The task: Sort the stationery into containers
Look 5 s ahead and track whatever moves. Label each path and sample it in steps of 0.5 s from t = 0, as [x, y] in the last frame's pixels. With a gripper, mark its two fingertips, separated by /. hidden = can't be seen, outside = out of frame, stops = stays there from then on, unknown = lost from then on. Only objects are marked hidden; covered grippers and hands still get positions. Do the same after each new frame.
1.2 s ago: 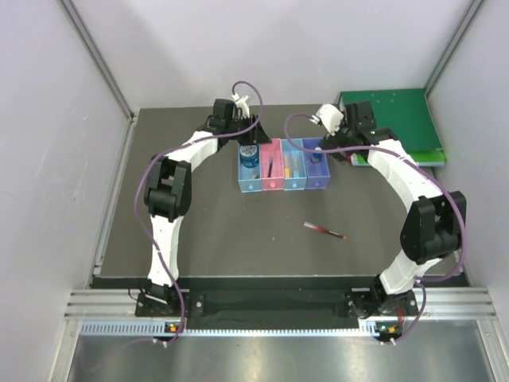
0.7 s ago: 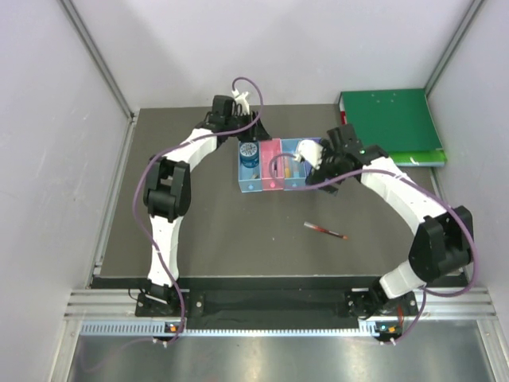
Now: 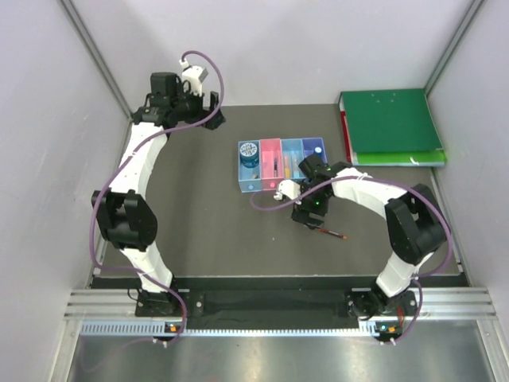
red pen: [325, 230] [326, 228] [329, 225] [323, 214] [299, 182] [279, 160] [272, 155] [273, 157] [276, 162] [267, 165] [266, 166]
robot's left gripper: [204, 113]/[225, 120] [193, 121]/[215, 127] [186, 120]/[209, 126] [184, 120]/[207, 125] [185, 123]/[208, 128] [182, 121]/[205, 127] [179, 122]/[203, 128] [177, 117]/[201, 123] stops
robot's right gripper: [311, 228]/[314, 206] [308, 231]/[311, 213] [308, 220]/[309, 219] [304, 206]/[304, 205] [277, 166]/[278, 165] [264, 137]/[265, 137] [267, 135]/[268, 135] [270, 135]/[271, 135] [273, 148]/[274, 148] [266, 147]/[277, 145] [275, 124]/[297, 112]

